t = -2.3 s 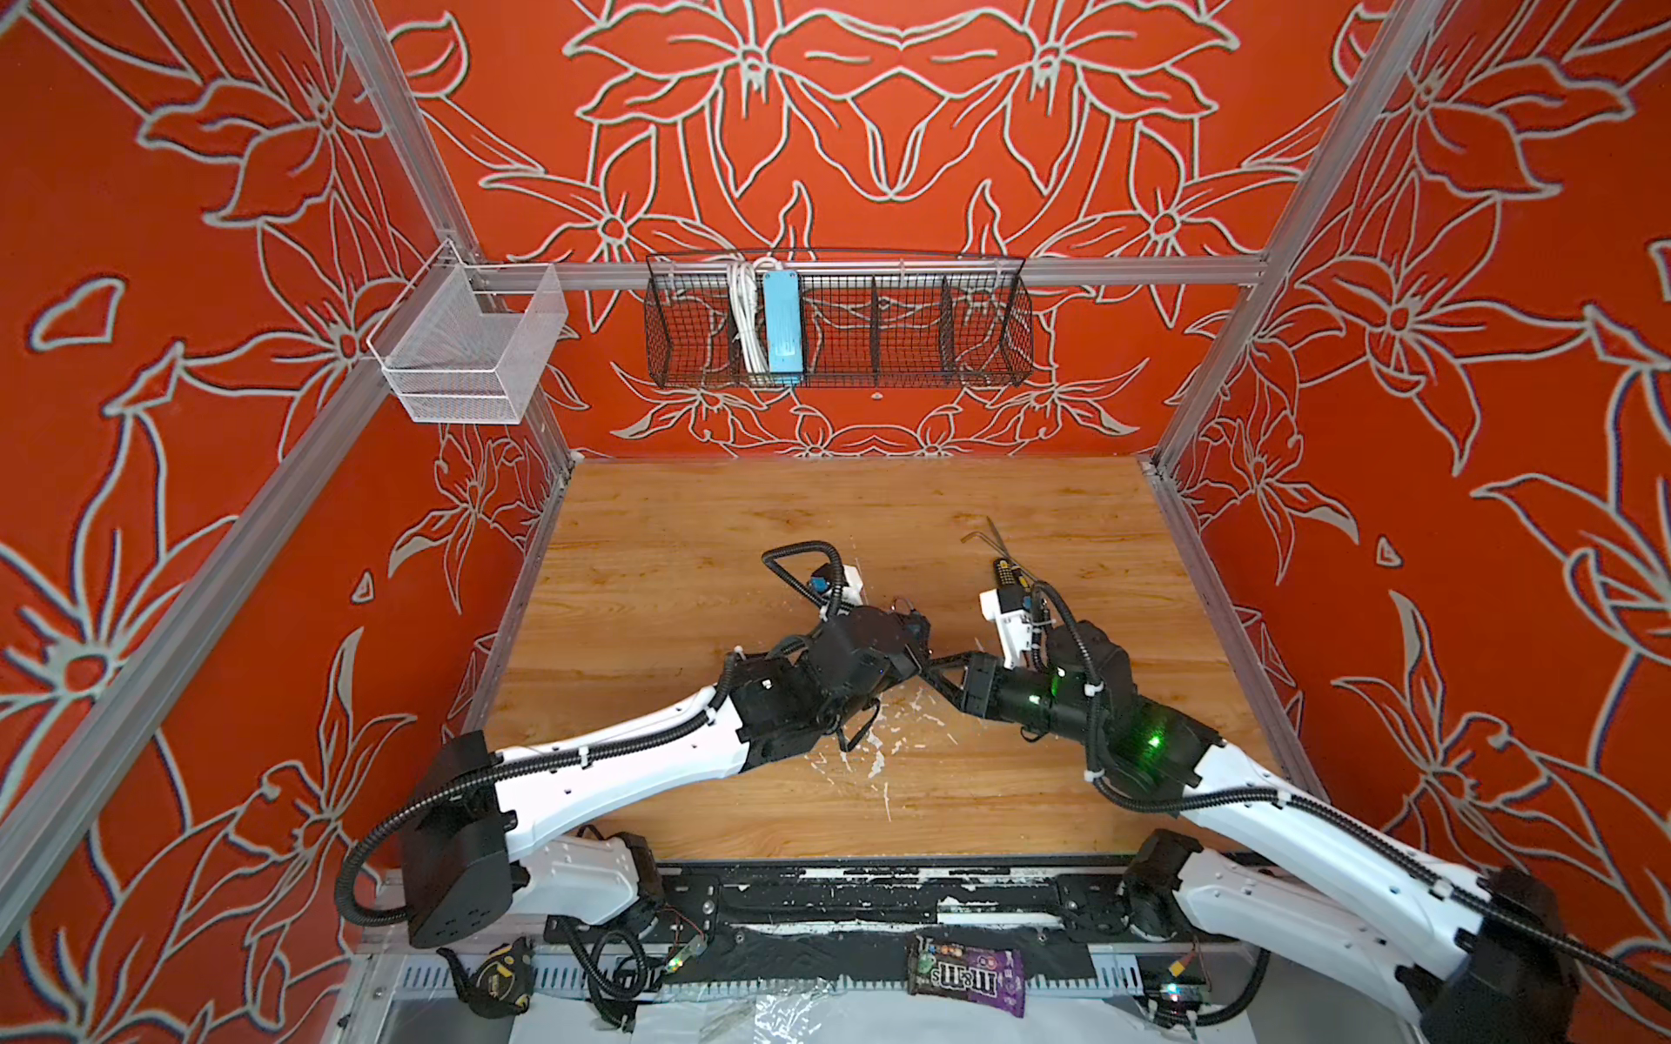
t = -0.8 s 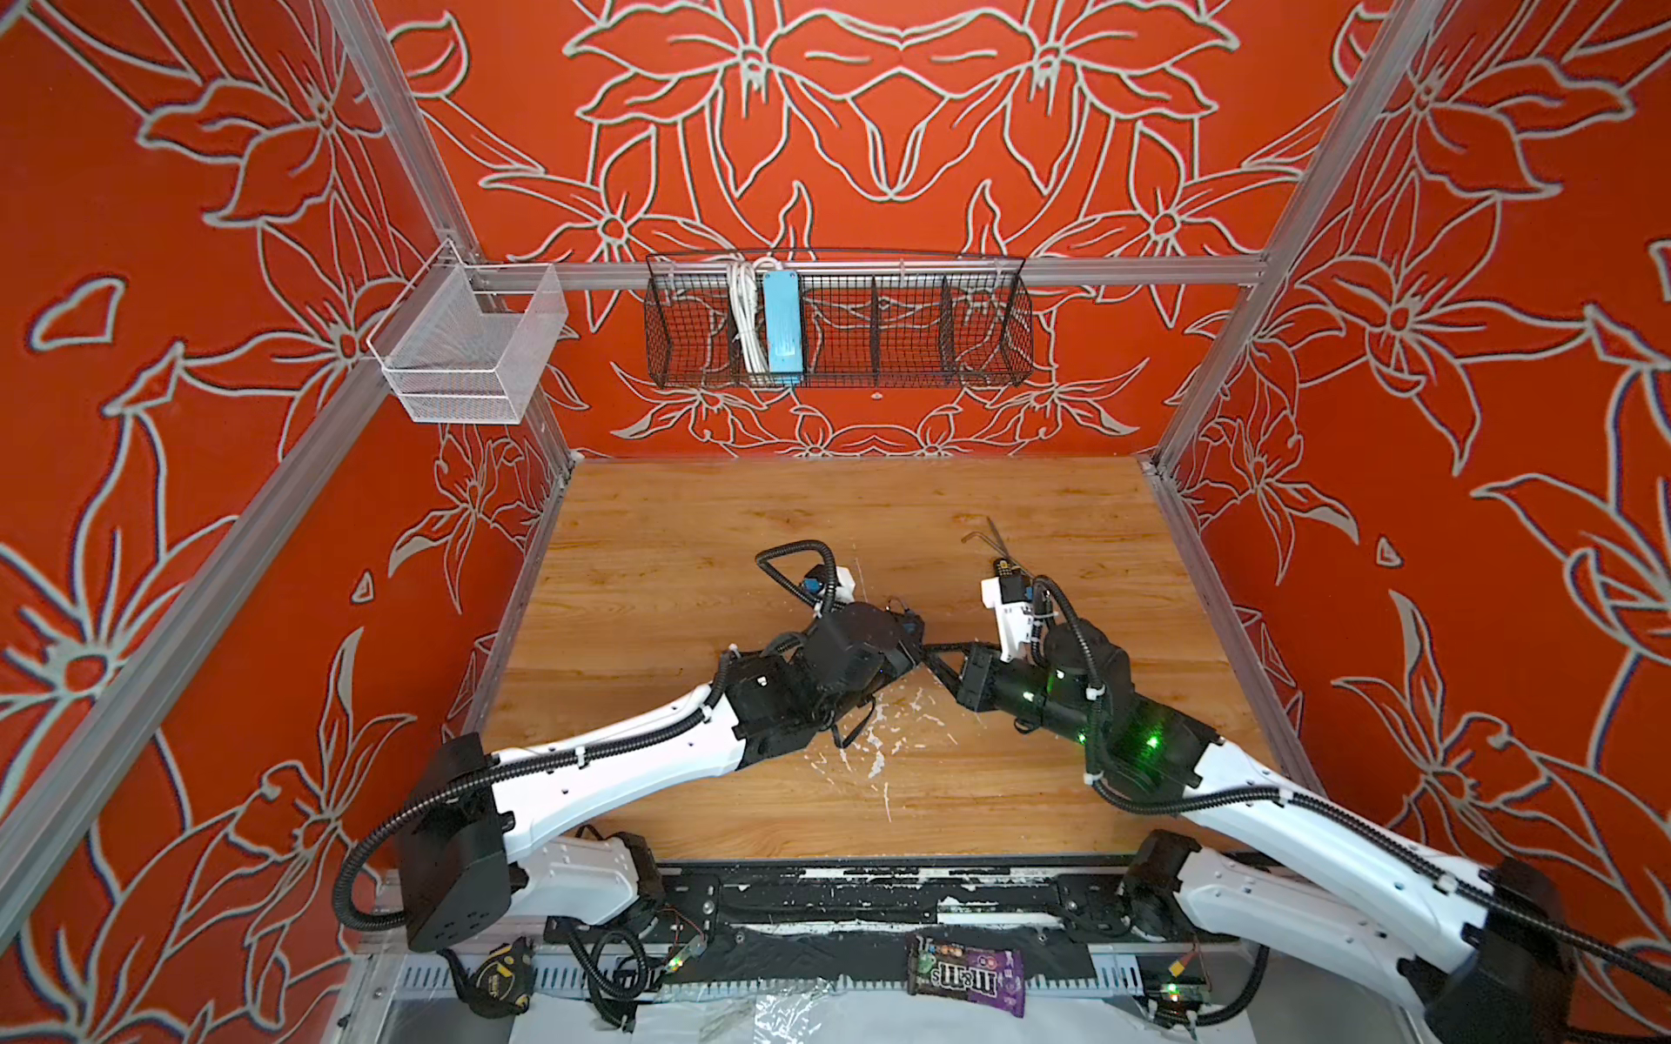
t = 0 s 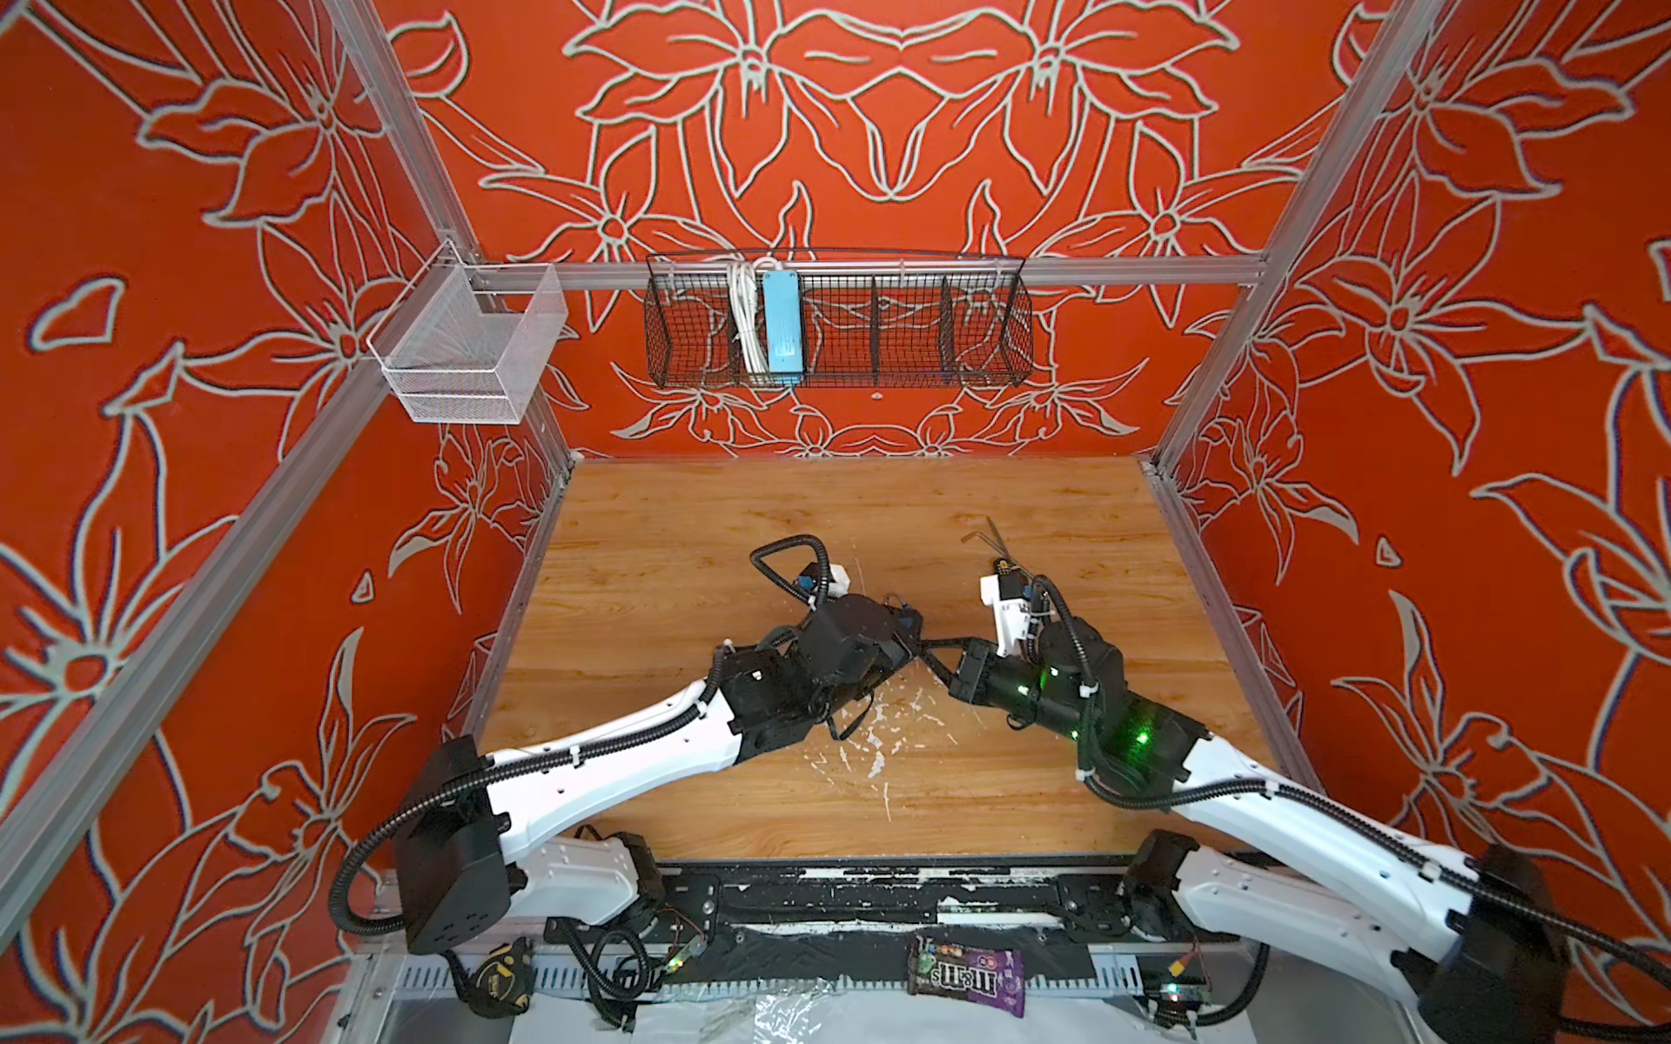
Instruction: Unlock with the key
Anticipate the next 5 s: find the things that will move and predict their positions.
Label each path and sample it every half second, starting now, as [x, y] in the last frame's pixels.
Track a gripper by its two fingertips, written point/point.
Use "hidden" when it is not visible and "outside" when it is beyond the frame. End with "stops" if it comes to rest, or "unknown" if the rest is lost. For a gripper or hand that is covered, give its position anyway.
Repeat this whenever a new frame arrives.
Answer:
blue padlock: [898, 616] [889, 609] [885, 604] [888, 600] [889, 611] [870, 618] [865, 638] [874, 655] [886, 666] [897, 677] [896, 676]
robot's left gripper: [904, 634]/[922, 620] [900, 633]/[915, 617] [899, 626]/[912, 608] [902, 622]/[915, 604] [901, 629]/[916, 612] [865, 638]/[885, 626] [857, 662]/[880, 668] [869, 671]/[889, 687] [891, 672]/[909, 693] stops
robot's right gripper: [916, 648]/[917, 648] [912, 644]/[912, 645] [911, 637]/[911, 637] [915, 632]/[915, 632] [922, 639]/[922, 639] [931, 645]/[942, 649] [939, 651]/[958, 653] [925, 643]/[948, 640] stops

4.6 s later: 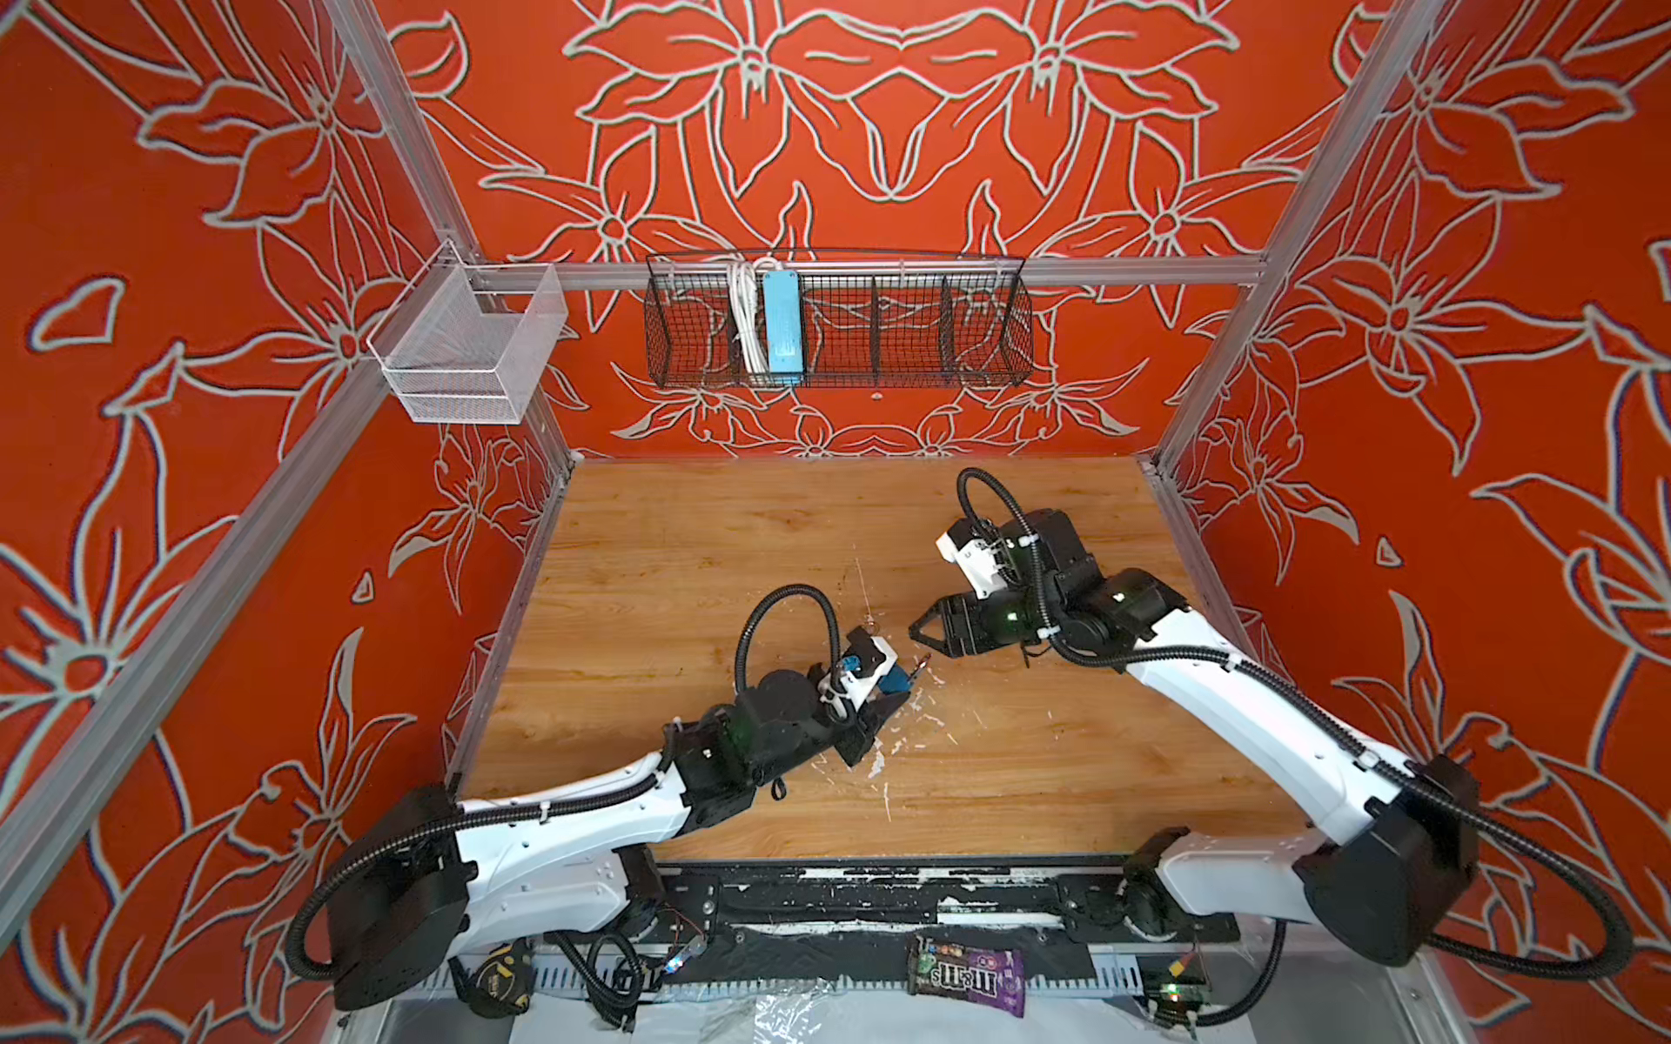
blue padlock: [898, 679] [895, 676] [896, 674] [898, 670] [895, 652] [918, 658] hidden hidden hidden hidden [956, 736]
robot's left gripper: [889, 672]/[907, 693] [886, 670]/[903, 692] [886, 668]/[904, 689] [888, 661]/[906, 682] [876, 658]/[896, 675] [900, 673]/[924, 679] [931, 704]/[956, 701] [940, 736]/[963, 729] [943, 744]/[965, 736] [927, 752]/[971, 733] [864, 721]/[918, 694]
robot's right gripper: [912, 632]/[942, 625] [916, 640]/[946, 631] [920, 646]/[949, 634] [930, 661]/[957, 647] [952, 651]/[987, 637] [996, 630]/[1049, 612] [1016, 625]/[1064, 604] [1013, 621]/[1054, 600] [1007, 619]/[1045, 599] [1003, 622]/[1039, 603] [980, 618]/[1027, 608]

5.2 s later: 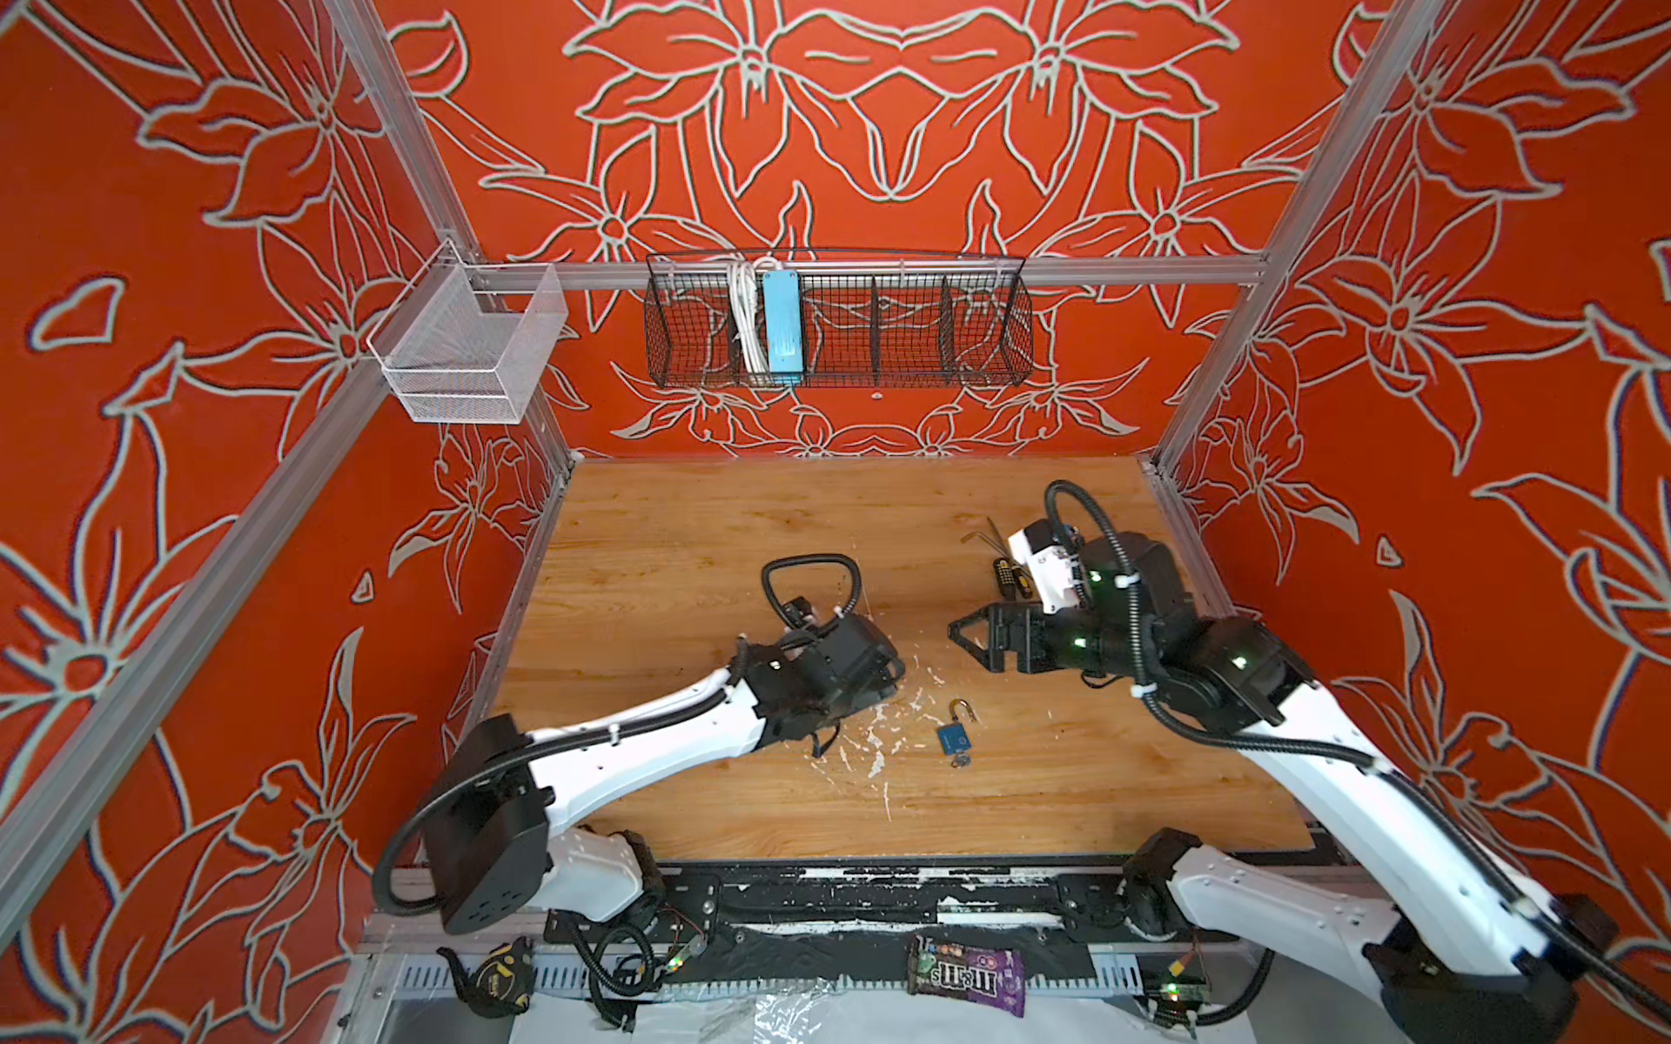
robot's left gripper: [822, 697]/[880, 670] [724, 689]/[785, 659] [673, 711]/[730, 673] [648, 733]/[701, 686] [633, 744]/[684, 693] [630, 745]/[680, 694] [630, 745]/[680, 693] [634, 744]/[683, 693] stops
robot's right gripper: [950, 631]/[1000, 627] [874, 705]/[925, 693] [786, 725]/[823, 704] [748, 722]/[770, 698] [742, 720]/[759, 698] [745, 712]/[759, 693] [747, 698]/[756, 685] [756, 689]/[762, 681] [755, 690]/[767, 676] [763, 692]/[771, 683] [768, 685]/[769, 684]

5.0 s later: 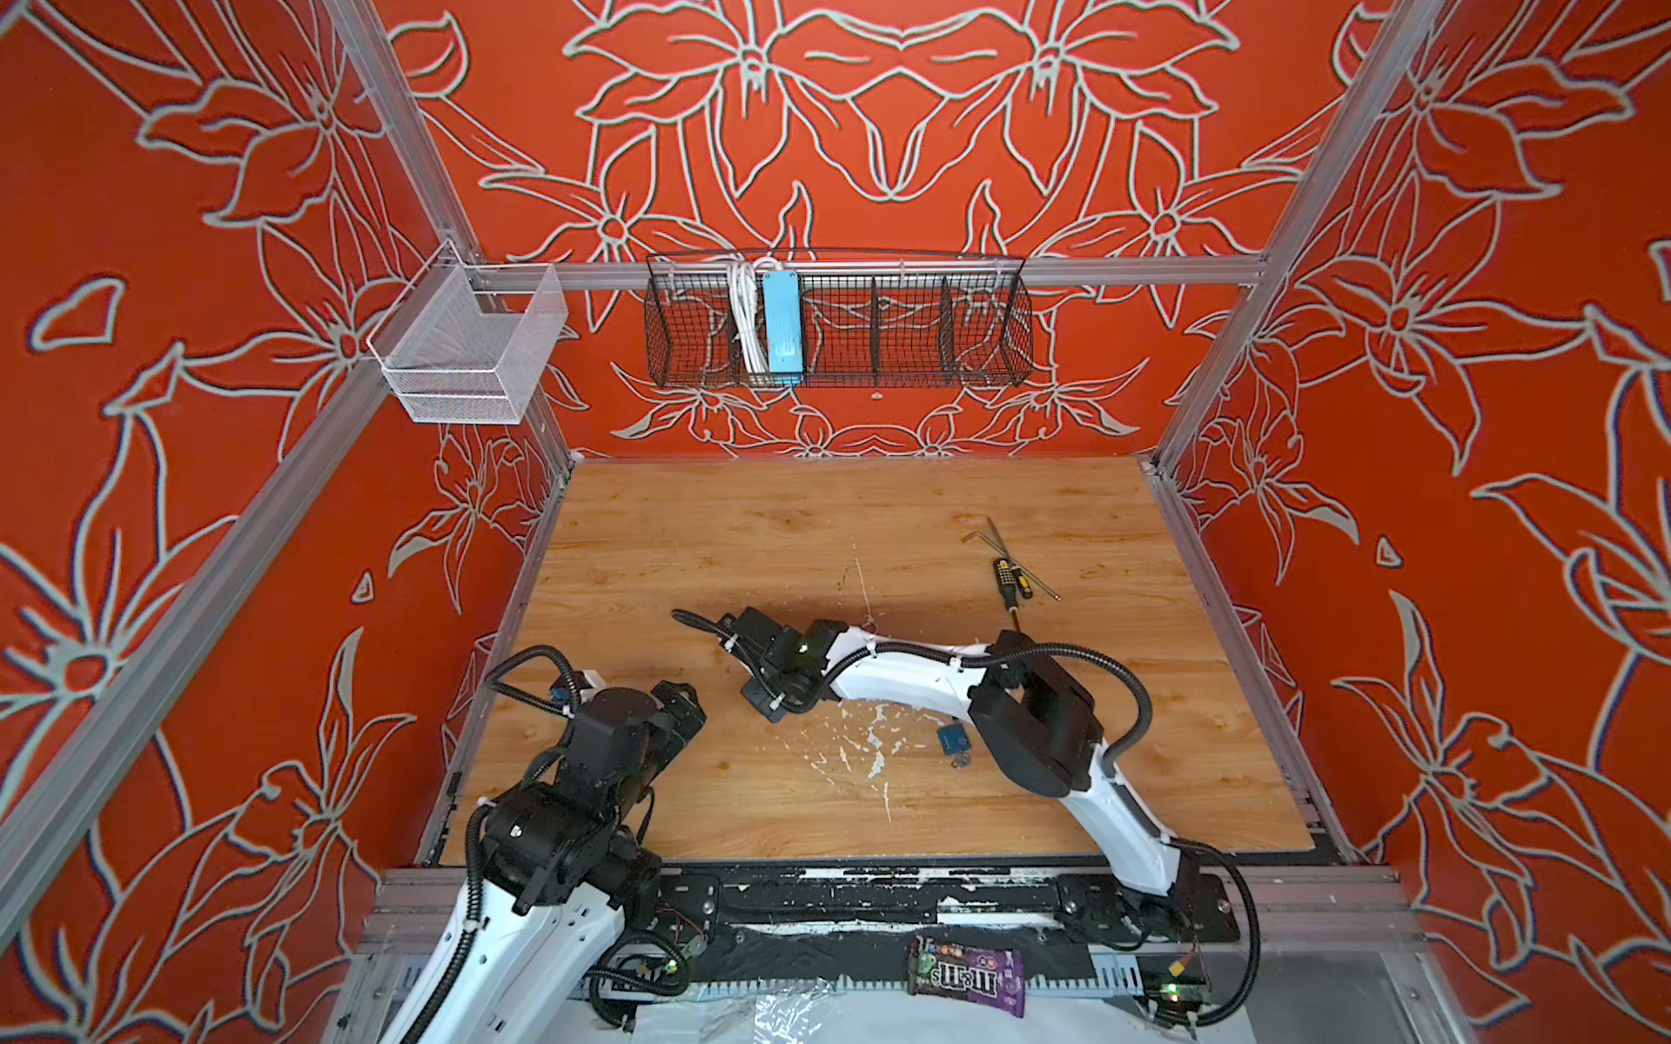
robot's left gripper: [643, 741]/[691, 690] [644, 740]/[691, 689] [660, 719]/[711, 675] [705, 692]/[744, 646] [751, 679]/[776, 625] [785, 666]/[809, 617] [813, 621]/[849, 627] [860, 631]/[886, 657] [884, 634]/[896, 648] [890, 634]/[894, 639] [891, 630]/[893, 631]
robot's right gripper: [768, 685]/[769, 684] [773, 684]/[774, 684] [783, 660]/[783, 659] [803, 648]/[804, 647] [822, 644]/[823, 644] [827, 637]/[828, 637] [874, 608]/[875, 607] stops

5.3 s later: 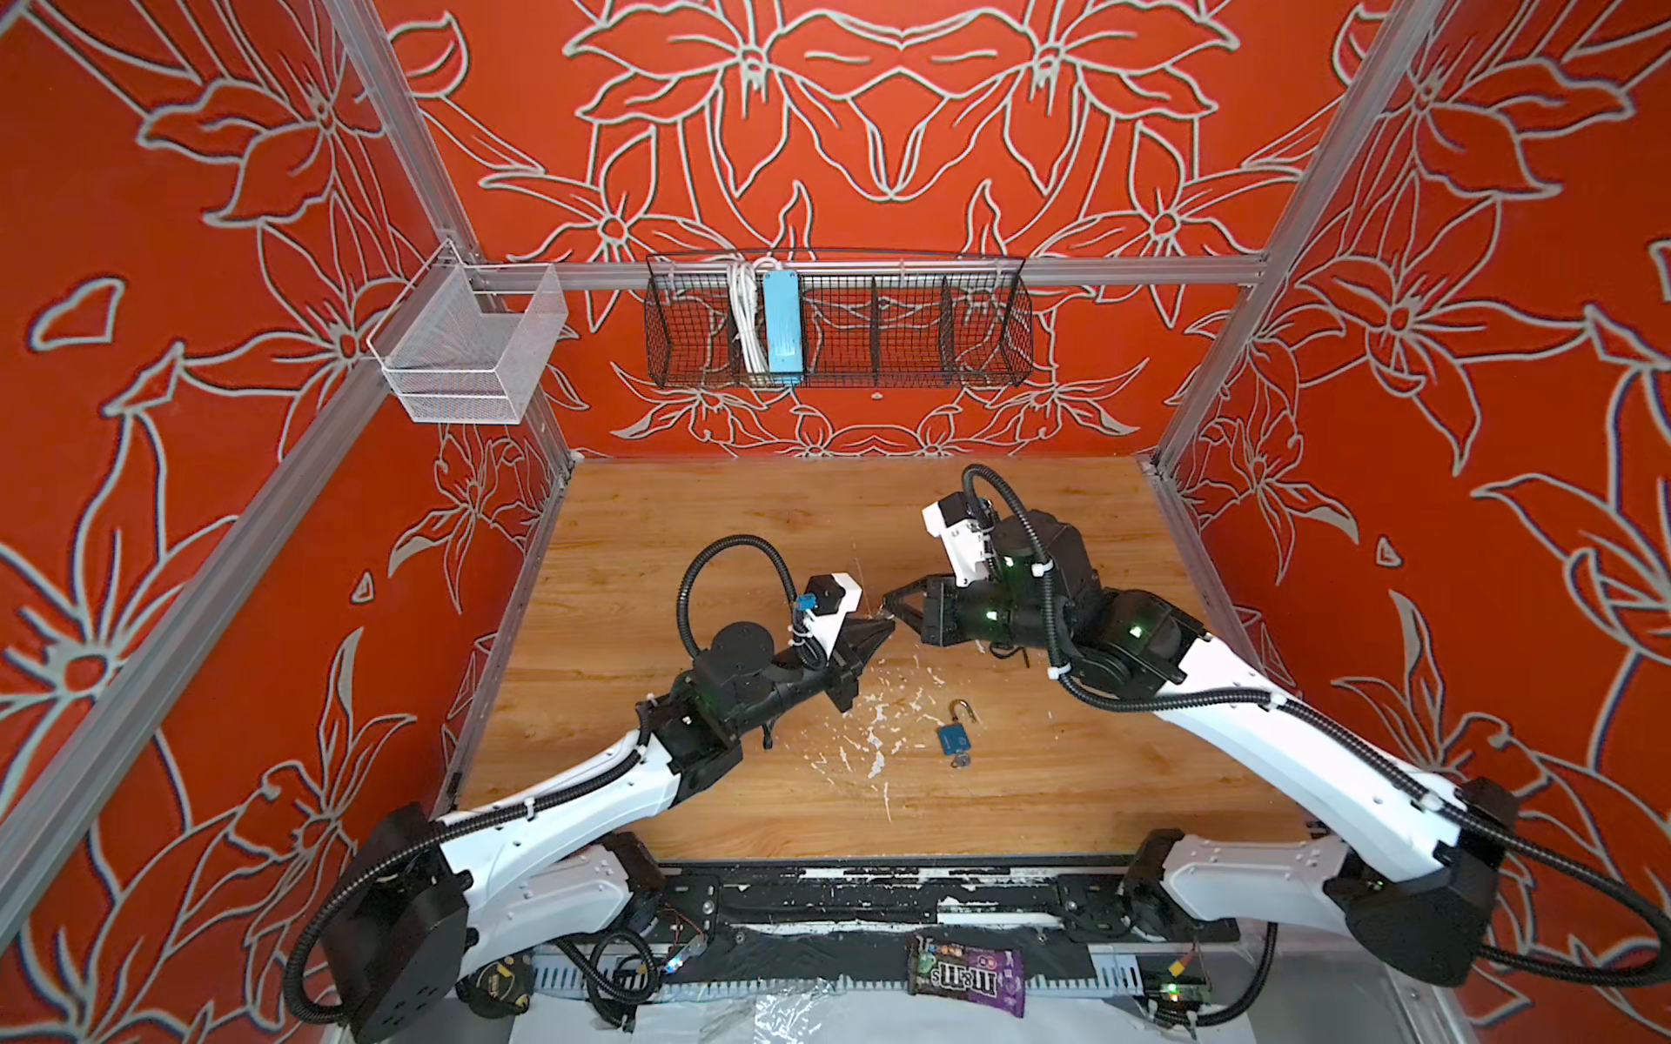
small silver key: [880, 613] [890, 616] [901, 619] [911, 621] [915, 618] [919, 615] [931, 614] [954, 615] [965, 608] stops
robot's left gripper: [894, 626]/[895, 628] [909, 630]/[909, 631] [922, 639]/[923, 640] [931, 635]/[932, 636] [932, 637]/[932, 639] [924, 626]/[935, 644] [844, 594]/[892, 611] [861, 638]/[900, 615] [930, 627]/[950, 609] [943, 616]/[952, 601] [955, 608]/[960, 601]
robot's right gripper: [885, 599]/[891, 599] [899, 601]/[914, 596] [913, 614]/[922, 605] [912, 620]/[916, 613] [916, 617]/[917, 614] [917, 612]/[918, 610] [926, 595]/[927, 595] [958, 608]/[959, 609] [968, 595]/[969, 596] stops

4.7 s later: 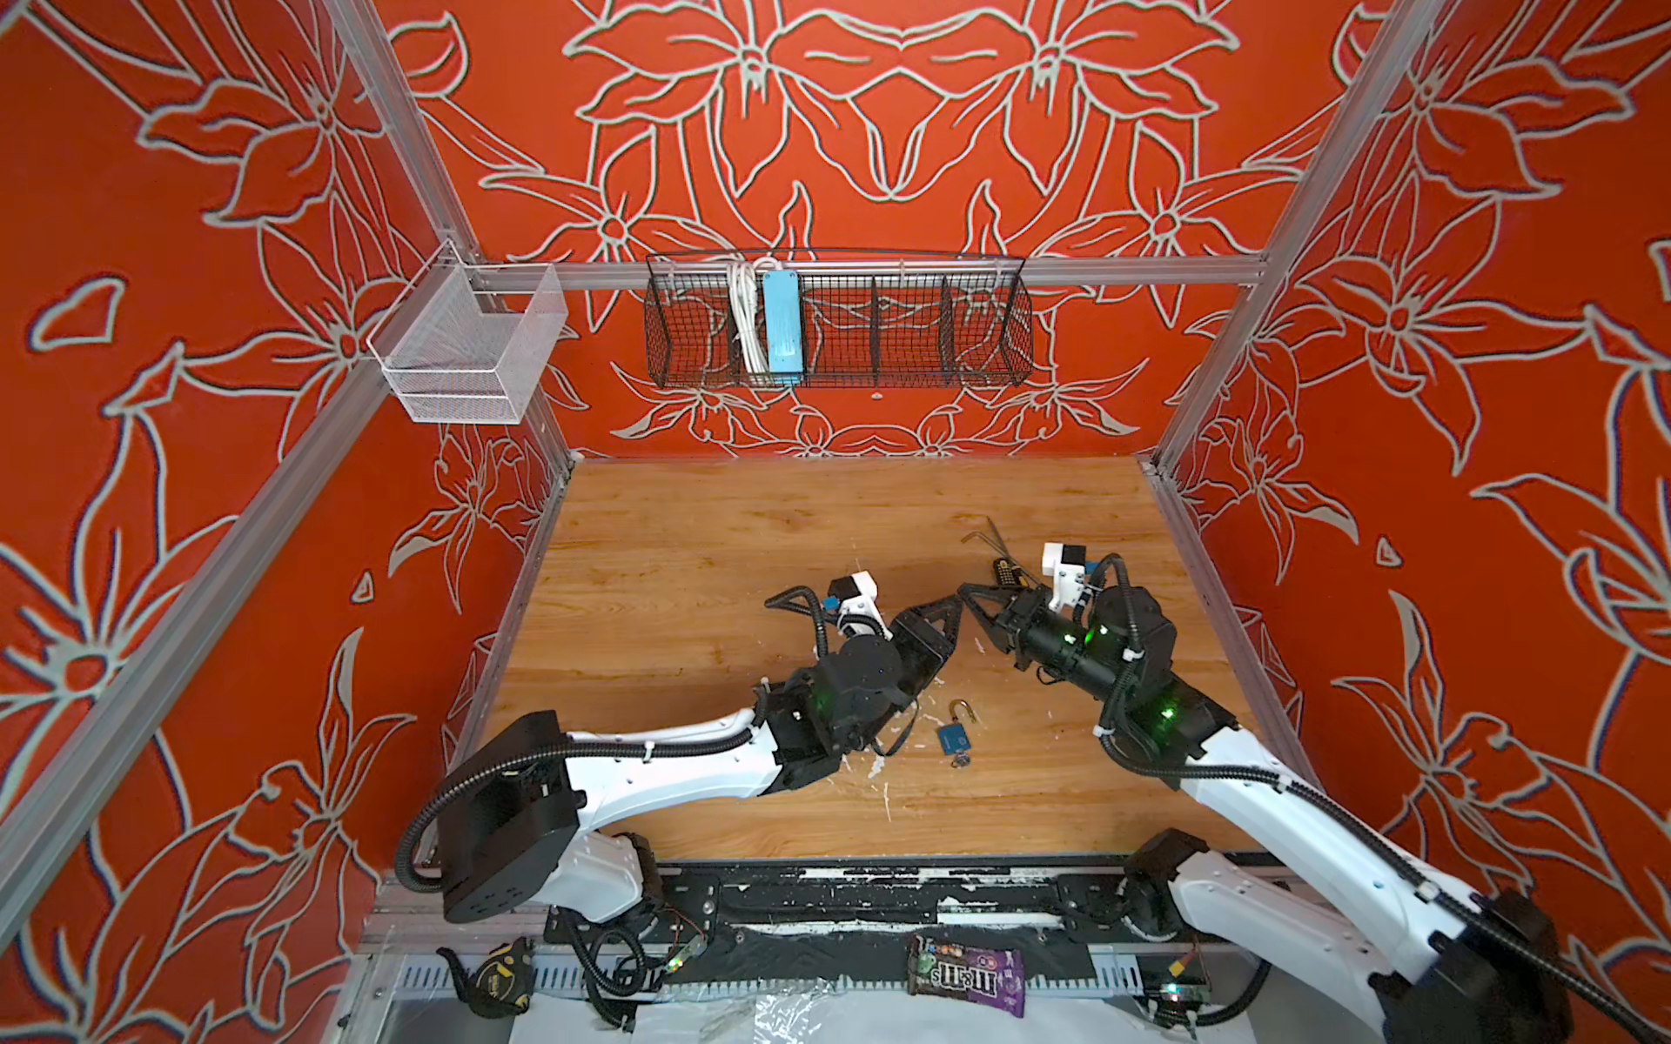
small silver key: [961, 598] [957, 596] [956, 595] [954, 595] [926, 587] [916, 591] [927, 603] [935, 608] stops
robot's left gripper: [953, 612]/[961, 601] [955, 607]/[959, 601] [950, 602]/[952, 599] [951, 597]/[952, 596] [913, 591]/[914, 590] [906, 581]/[907, 581] [918, 597]/[919, 598] [927, 602]/[928, 603] [933, 599]/[934, 600] [932, 599]/[933, 600] [916, 573]/[935, 588]

